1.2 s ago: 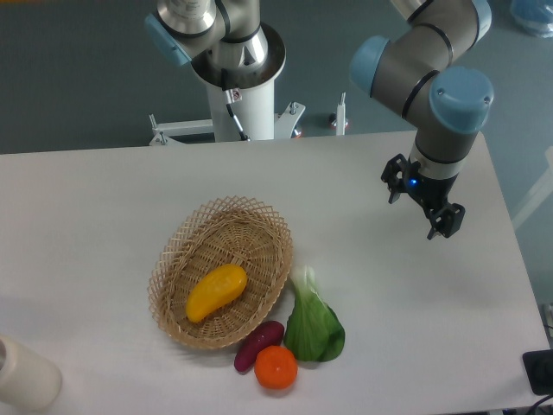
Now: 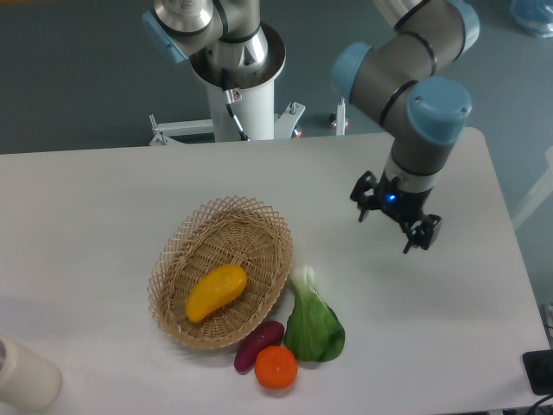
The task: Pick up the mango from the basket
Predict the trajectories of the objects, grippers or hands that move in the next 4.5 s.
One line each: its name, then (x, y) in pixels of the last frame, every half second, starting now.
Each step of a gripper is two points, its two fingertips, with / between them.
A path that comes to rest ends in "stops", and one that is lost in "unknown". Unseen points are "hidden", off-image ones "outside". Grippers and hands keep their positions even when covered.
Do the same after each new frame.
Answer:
yellow mango: (216, 292) (216, 292) (216, 292) (216, 292) (216, 292) (215, 293) (219, 290) (228, 284) (270, 274) (315, 261)
gripper: (408, 247)/(366, 219) (344, 276)/(303, 247) (278, 291)/(240, 260) (234, 295)/(197, 266) (227, 300)/(190, 272) (227, 300)/(192, 273) (221, 295)/(208, 285) (232, 289)/(219, 280) (279, 278)/(264, 269) (326, 264)/(310, 254)

